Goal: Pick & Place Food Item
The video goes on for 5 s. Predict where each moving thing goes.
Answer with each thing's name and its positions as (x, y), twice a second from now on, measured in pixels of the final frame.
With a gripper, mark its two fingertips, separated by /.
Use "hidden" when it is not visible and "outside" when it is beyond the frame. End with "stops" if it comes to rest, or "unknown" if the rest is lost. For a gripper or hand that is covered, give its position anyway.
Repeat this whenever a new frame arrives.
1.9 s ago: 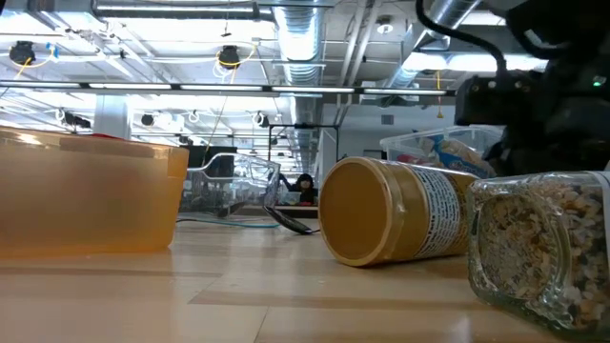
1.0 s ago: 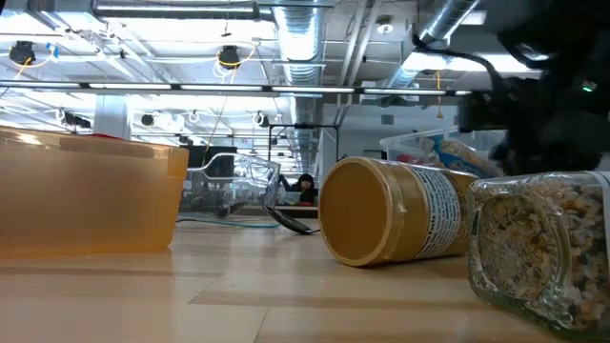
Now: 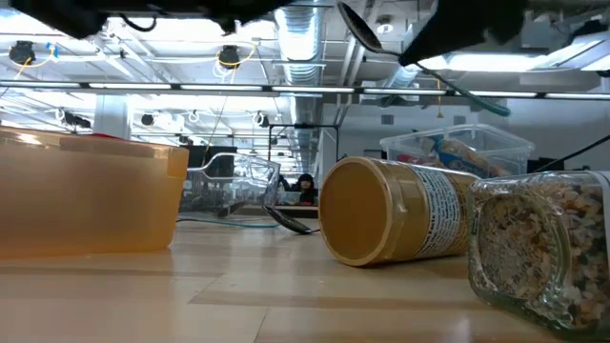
teal-handled metal spoon: (420, 66) (403, 61) (398, 61) (379, 84) (319, 83) (263, 84) (212, 88) (220, 112) (227, 148) (220, 174) (213, 187)
robot's left gripper: outside (322, 10)/outside (320, 18)/(324, 12) (315, 32)/(315, 32) (280, 41)/(280, 41) (202, 16)/(202, 16) (171, 55)/(171, 55) (184, 79)/(184, 79) (195, 119)/(195, 119) (185, 138)/(185, 138) (180, 146)/(181, 146)
robot's right gripper: (403, 62)/(403, 62) (374, 53)/(374, 52) (375, 53)/(375, 53) (377, 61)/(381, 53) (379, 58)/(383, 47) (380, 59)/(384, 48) (377, 67)/(380, 57) (377, 72)/(380, 62) stops

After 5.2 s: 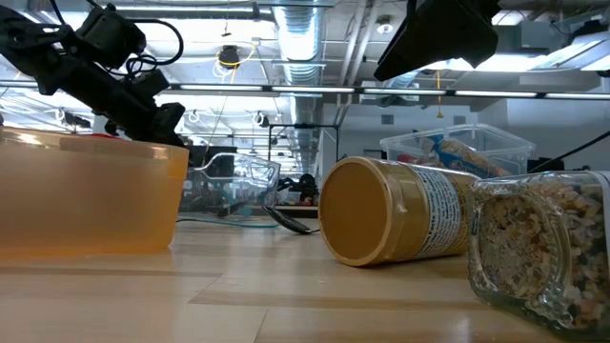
teal-handled metal spoon: (212, 190) (211, 202) stops
robot's left gripper: (179, 146)/(181, 146) (173, 145)/(180, 146) (174, 144)/(181, 145) (223, 72)/(223, 66) outside outside stops
robot's right gripper: (378, 77)/(381, 67) (379, 77)/(382, 67) (379, 78)/(382, 68) (366, 131)/(373, 124) (326, 149)/(333, 146) (318, 163)/(327, 160) (306, 211)/(315, 206) (306, 213)/(315, 208) (307, 213)/(316, 208) (319, 226)/(326, 221) (324, 234)/(330, 229)

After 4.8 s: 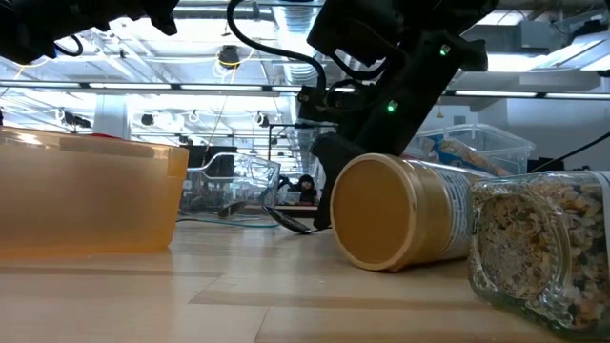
teal-handled metal spoon: (345, 226) (345, 226) (344, 226) (343, 226) (351, 221) (364, 171) (377, 122) (382, 102) (383, 102) (384, 101) (372, 109)
peanut butter jar: (415, 212) (397, 211) (399, 211) (408, 212) (412, 212) (396, 211) (380, 210) (386, 210) (408, 212) (399, 211) (394, 211)
robot's left gripper: outside outside outside outside outside outside (276, 44)/(274, 41) (304, 57)/(307, 57) (305, 67)/(308, 65) (308, 72)/(308, 72) (301, 76)/(301, 76)
robot's right gripper: (322, 225)/(329, 219) (325, 247)/(331, 243) (329, 250)/(334, 247) (331, 249)/(331, 249) (329, 229)/(329, 229) (328, 160)/(328, 160) (348, 103)/(348, 103) (353, 92)/(353, 92) (353, 93)/(353, 93) (353, 90)/(353, 88) (348, 100)/(354, 89)

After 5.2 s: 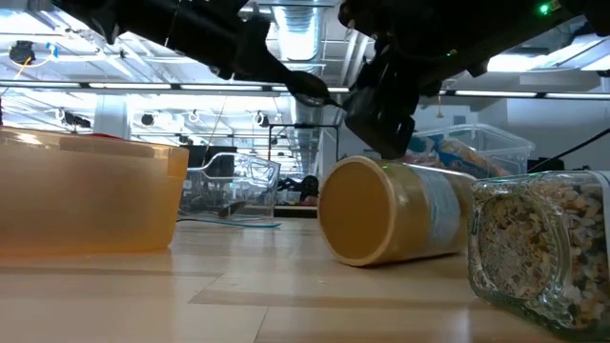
teal-handled metal spoon: (364, 114) (315, 125) (264, 109) (229, 113) (218, 142) (213, 158) (203, 175) (202, 178) (202, 185) (208, 204) (208, 207)
peanut butter jar: (399, 212) (419, 212) (400, 211) (396, 211) (409, 212) (405, 211) (394, 211) (404, 212) (409, 212) (396, 211) (404, 212)
robot's left gripper: (292, 78)/(292, 78) (266, 85)/(266, 85) (206, 78)/(206, 78) (180, 90)/(180, 90) (171, 117)/(171, 117) (167, 135)/(167, 135) (162, 154)/(162, 154) (163, 159)/(163, 159) (163, 158)/(164, 158) (163, 155)/(168, 153) (191, 118)/(192, 114)
robot's right gripper: (347, 104)/(353, 92) (347, 106)/(352, 94) (346, 116)/(351, 105) (341, 132)/(346, 121) (341, 135)/(346, 124) (341, 135)/(346, 125) (341, 135)/(346, 125) (341, 140)/(345, 130) stops

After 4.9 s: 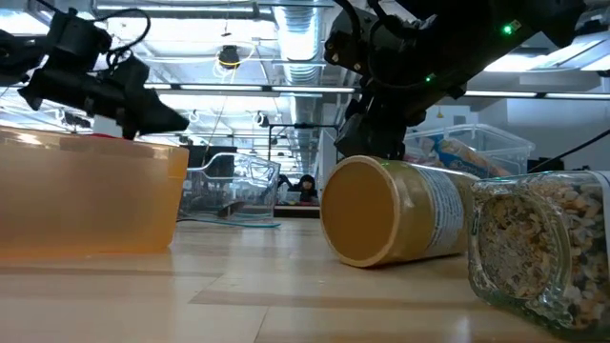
robot's left gripper: (186, 128)/(188, 125) (199, 59)/(195, 53) (190, 19)/(183, 11) (191, 23)/(184, 16) (210, 51)/(207, 46) (202, 106)/(202, 104) (203, 137)/(203, 136) (197, 182)/(197, 182) (207, 186)/(207, 186) (195, 191)/(202, 188) (188, 213)/(195, 214)
robot's right gripper: (340, 144)/(344, 134) (341, 144)/(346, 134) (341, 145)/(346, 135) (341, 145)/(345, 134) (361, 158)/(366, 148) (401, 183)/(408, 175) (391, 160)/(398, 152) (386, 144)/(394, 137) stops

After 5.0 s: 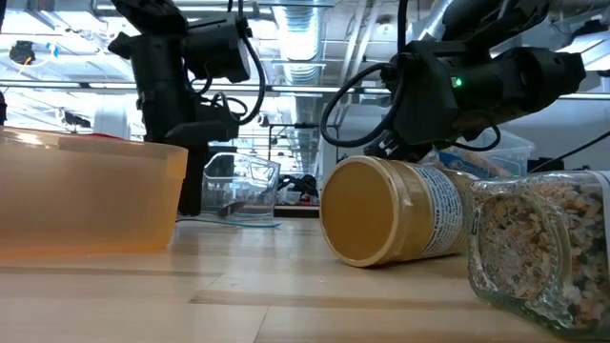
teal-handled metal spoon: (206, 221) (206, 221) (206, 221) (204, 221) (214, 207) (234, 176) (242, 142) (237, 118) (227, 103) (217, 109) (209, 147)
robot's left gripper: (188, 213)/(195, 214) (190, 210)/(197, 211) (189, 225)/(196, 227) (194, 227)/(195, 228) (207, 213)/(207, 213) (244, 172)/(244, 172) (255, 156)/(255, 156) (248, 63)/(248, 63) (236, 48)/(236, 48) (231, 106)/(231, 106) (223, 144)/(223, 144)
robot's right gripper: (387, 141)/(395, 134) (387, 142)/(395, 134) (387, 142)/(395, 135) (388, 142)/(396, 135) (388, 142)/(396, 135) (388, 142)/(396, 135) (388, 142)/(396, 134) (391, 139)/(399, 131) (386, 120)/(394, 112) stops

